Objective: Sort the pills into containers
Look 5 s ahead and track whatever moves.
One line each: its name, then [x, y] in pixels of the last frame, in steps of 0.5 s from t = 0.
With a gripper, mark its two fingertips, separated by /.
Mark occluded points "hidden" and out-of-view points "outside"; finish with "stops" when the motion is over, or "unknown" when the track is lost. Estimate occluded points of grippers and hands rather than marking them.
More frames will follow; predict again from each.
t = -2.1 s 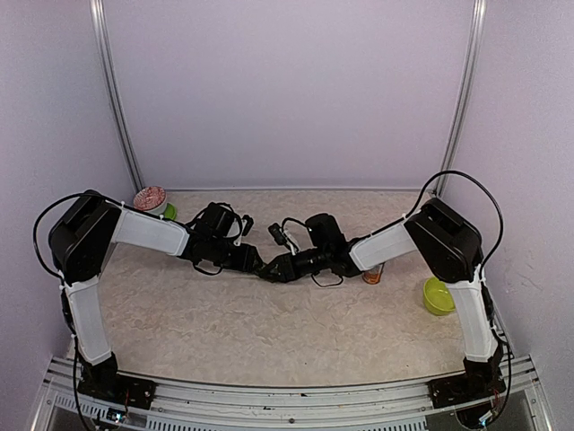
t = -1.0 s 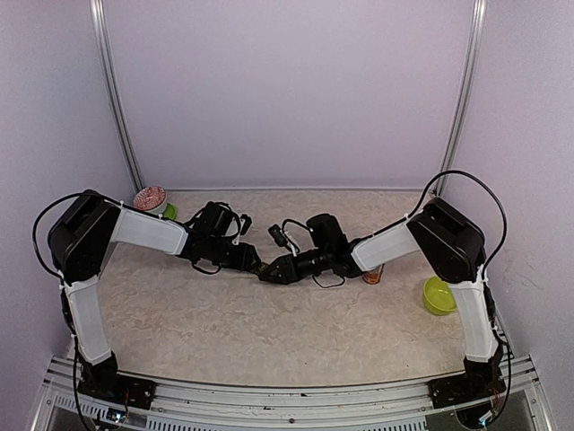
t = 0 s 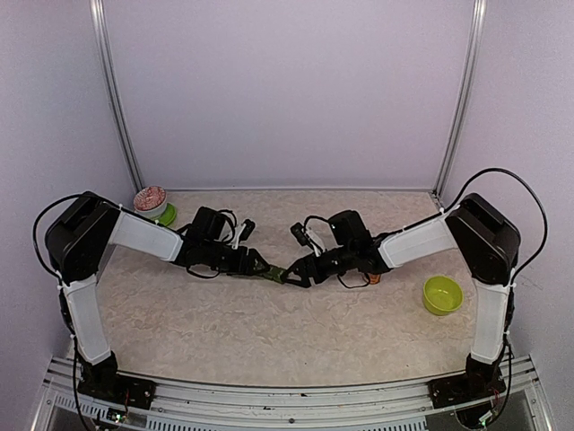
green pill organizer: [272, 273] [284, 275] [283, 275] [283, 276] [282, 276] [282, 276] [284, 284] [280, 281] [276, 278] stops
robot's left gripper: [255, 269]/[269, 269] [252, 277]/[268, 276] [234, 273]/[254, 271] [231, 276]/[252, 273] [231, 277]/[251, 274] [230, 276]/[251, 274] [237, 278]/[256, 275] [253, 278]/[263, 271] [261, 275]/[266, 269] stops
robot's right gripper: [282, 278]/[295, 271] [281, 275]/[292, 258] [279, 288]/[286, 266] [272, 287]/[279, 265] [272, 284]/[277, 267] [270, 285]/[273, 272] [274, 293]/[276, 280] [269, 283]/[271, 269] [265, 286]/[267, 271] [265, 283]/[266, 268] [267, 282]/[268, 266]

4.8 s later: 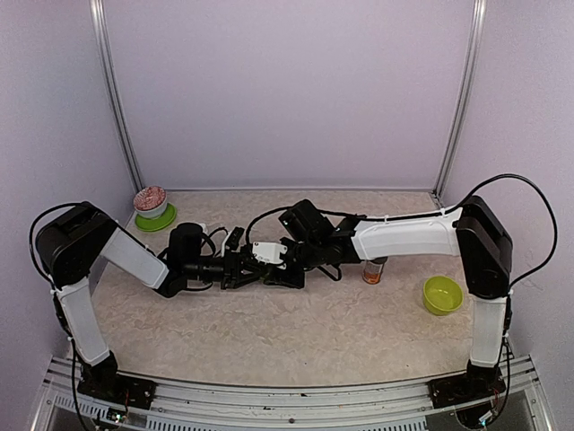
robot's right gripper: [266, 282]/[268, 267] [268, 283]/[270, 262] [269, 286]/[272, 262] [267, 281]/[268, 264] [264, 285]/[265, 264] [267, 286]/[268, 267] [268, 283]/[268, 268] [269, 285]/[269, 268] [274, 293]/[275, 267] [266, 284]/[269, 253] [264, 282]/[266, 253]

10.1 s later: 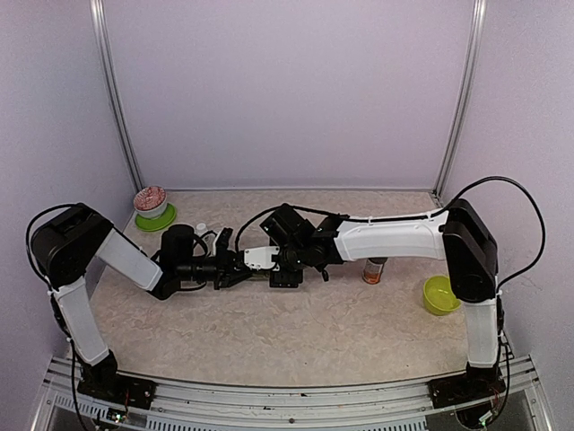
robot's right gripper: [274, 281]/[274, 252] [261, 279]/[260, 255] [260, 280]/[261, 256] [263, 280]/[263, 259] [264, 280]/[264, 264] [264, 281]/[264, 266] [272, 292]/[271, 267] [276, 290]/[276, 262] [269, 284]/[269, 261] [273, 283]/[278, 249] [283, 270]/[290, 261]

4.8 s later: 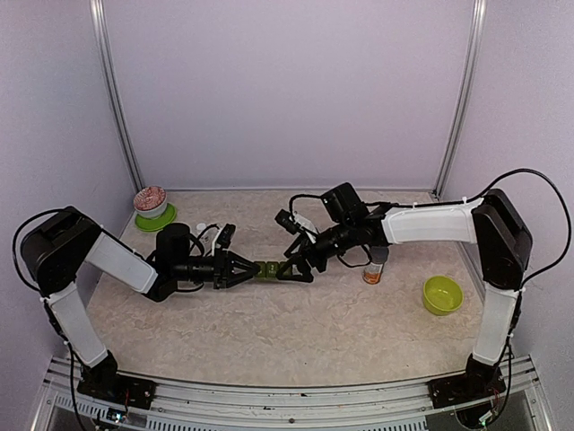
green pill organizer: [273, 270] [274, 268] [277, 268] [278, 270] [278, 272] [282, 275] [285, 278] stops
robot's left gripper: [257, 272]/[259, 269] [258, 270]/[259, 267] [261, 270]/[262, 267] [263, 270]/[264, 267] [256, 267]/[262, 264] [247, 257]/[256, 274] [252, 262]/[259, 298] [262, 261]/[268, 304] [274, 268]/[276, 301] [271, 273]/[274, 300] [268, 269]/[272, 297]
robot's right gripper: [278, 277]/[287, 257] [281, 262]/[286, 263] [278, 263]/[281, 266] [279, 270]/[280, 272] [279, 273]/[280, 275] [285, 275]/[286, 278] [286, 277]/[287, 280] [288, 279]/[289, 283] stops

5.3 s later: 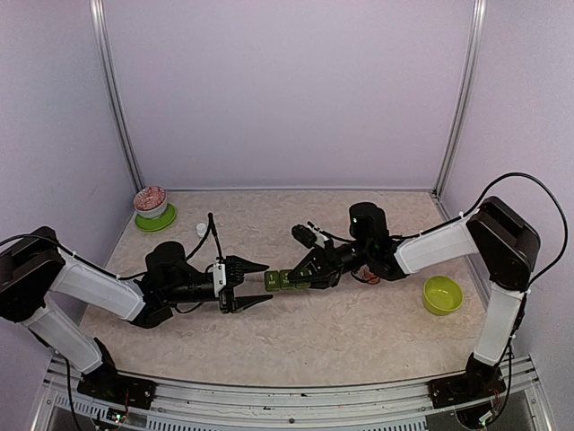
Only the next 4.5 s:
robot's left gripper: [268, 269]/[272, 296] [271, 270]/[274, 294] [274, 273]/[276, 294] [274, 275]/[276, 297] [275, 275]/[277, 295] [275, 275]/[278, 294] [273, 275]/[277, 294] [269, 259]/[278, 289] [265, 247]/[279, 286] [269, 261]/[281, 303]

